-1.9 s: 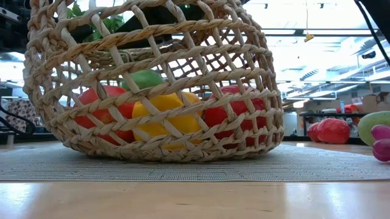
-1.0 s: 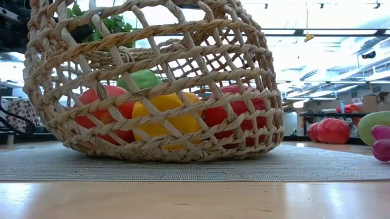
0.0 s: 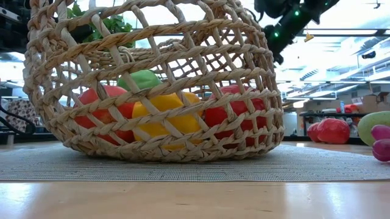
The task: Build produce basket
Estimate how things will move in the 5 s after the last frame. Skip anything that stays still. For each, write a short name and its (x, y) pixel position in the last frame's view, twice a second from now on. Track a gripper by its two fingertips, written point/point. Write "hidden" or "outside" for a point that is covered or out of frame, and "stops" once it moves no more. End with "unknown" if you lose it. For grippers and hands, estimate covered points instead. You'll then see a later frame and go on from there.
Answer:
dark red apple: (317, 132) (317, 132) (317, 132) (317, 132) (316, 132) (312, 133) (308, 133) (302, 133) (299, 133) stops
black robot gripper: (245, 63)/(258, 68) (264, 85)/(279, 86) (283, 108)/(300, 103) (300, 126)/(317, 117) (305, 130)/(319, 119) (306, 135)/(319, 123) (301, 136)/(313, 126) (292, 137)/(304, 127) (288, 138)/(301, 127) (292, 140)/(304, 128) (292, 139)/(304, 127)

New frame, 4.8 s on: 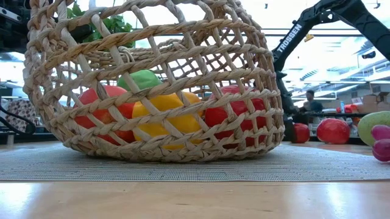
dark red apple: (299, 133) (299, 128) (297, 121) (290, 103) (285, 88) (288, 74) (283, 48) (265, 21) (261, 6) (255, 0) hidden
black robot gripper: (292, 141)/(304, 129) (292, 137)/(303, 123) (291, 129)/(302, 115) (284, 109)/(296, 96) (279, 92)/(293, 81) (281, 77)/(296, 68) (275, 51)/(291, 49) (254, 15)/(276, 39) (252, 0)/(272, 30) (246, 0)/(268, 25) outside

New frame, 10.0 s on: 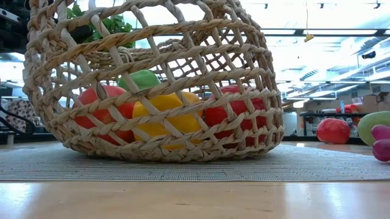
dark red apple: hidden hidden hidden hidden hidden (150, 6) (154, 10) (160, 16) (159, 7) (158, 4) (160, 14)
black robot gripper: outside outside outside (168, 0)/(185, 14) (157, 0)/(177, 17) (146, 0)/(169, 20) (144, 3)/(169, 24) (148, 9)/(175, 28) (149, 4)/(179, 18) (150, 1)/(181, 13) (150, 3)/(182, 18)

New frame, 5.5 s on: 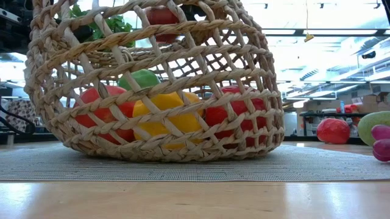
dark red apple: (163, 24) (134, 58) (122, 72) stops
black robot gripper: (151, 5)/(183, 24) outside outside (261, 44)/(269, 53) (266, 76)/(276, 79) (283, 97)/(296, 97) (307, 112)/(325, 111) (319, 118)/(332, 113) (322, 119)/(330, 112) (326, 116)/(328, 110) (335, 122)/(333, 117)

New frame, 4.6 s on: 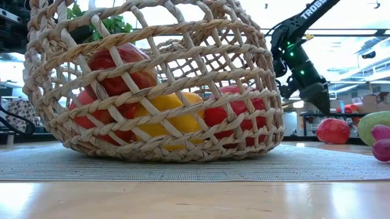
dark red apple: (122, 72) (122, 72) (122, 72) (122, 72) (122, 72) (122, 72) (122, 72) (116, 72) (88, 73) (84, 73) (84, 73)
red pomegranate: (333, 131) (333, 131) (331, 131) (324, 131) (315, 130) (295, 130) (278, 130) (271, 129) hidden hidden (230, 10)
woven basket: (154, 78) (154, 78) (154, 78) (154, 78) (154, 78) (154, 78) (154, 78) (152, 78) (144, 78) stops
yellow bell pepper: (169, 120) (169, 120) (169, 120) (169, 120) (169, 120) (169, 120) (169, 120) (166, 120) (154, 120) stops
red-orange apple: (103, 116) (103, 116) (103, 116) (103, 116) (103, 116) (103, 116) (103, 116) (100, 116) (84, 117) stops
black robot gripper: (327, 115)/(328, 110) (337, 123)/(334, 119) (344, 130)/(338, 125) (338, 132)/(332, 126) (327, 133)/(321, 127) (304, 135)/(301, 127) (285, 135)/(284, 127) (276, 132)/(277, 124) (269, 122)/(274, 117) (261, 94)/(269, 91) (231, 27)/(247, 32)

